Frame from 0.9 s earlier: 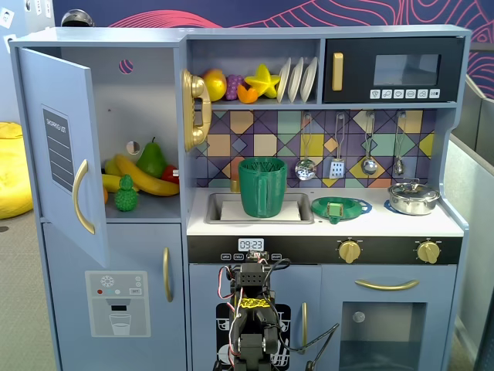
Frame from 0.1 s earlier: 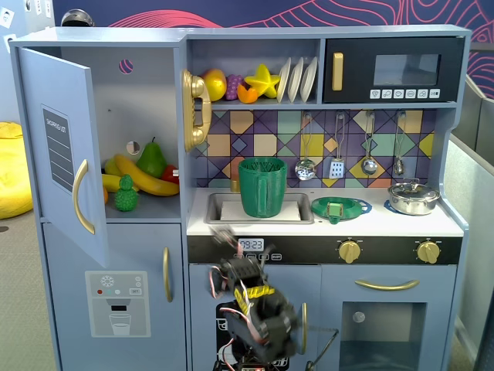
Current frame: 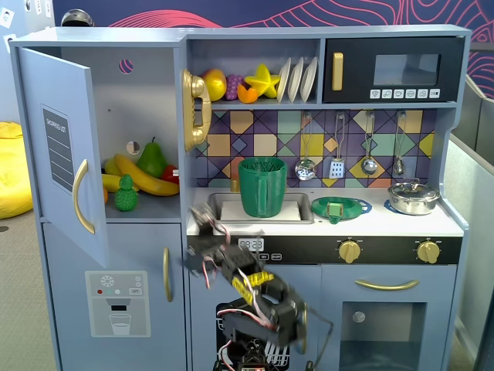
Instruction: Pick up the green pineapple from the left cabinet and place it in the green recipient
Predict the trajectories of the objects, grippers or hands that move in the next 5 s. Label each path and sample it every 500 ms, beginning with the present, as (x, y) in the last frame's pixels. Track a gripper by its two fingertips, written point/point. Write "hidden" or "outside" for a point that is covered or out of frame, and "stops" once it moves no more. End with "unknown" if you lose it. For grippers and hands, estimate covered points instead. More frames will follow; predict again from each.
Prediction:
green toy pineapple: (126, 194) (126, 194) (126, 194) (126, 194) (126, 194) (127, 194) (129, 193) (137, 192) hidden hidden hidden
gripper: (192, 257)/(193, 256) (165, 202)/(186, 195) (150, 185)/(173, 180) (144, 187)/(167, 182) (138, 189)/(160, 183) (132, 182)/(151, 177) (126, 181)/(134, 179) (135, 178)/(142, 173) (220, 156)/(229, 154) (251, 138)/(259, 138) (257, 140)/(265, 139)

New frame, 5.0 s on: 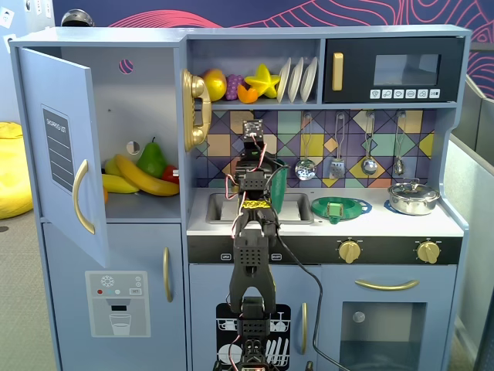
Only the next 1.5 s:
gripper: (257, 139)/(264, 139) (266, 141)/(285, 140) (260, 155)/(280, 154) (263, 270)/(278, 270)

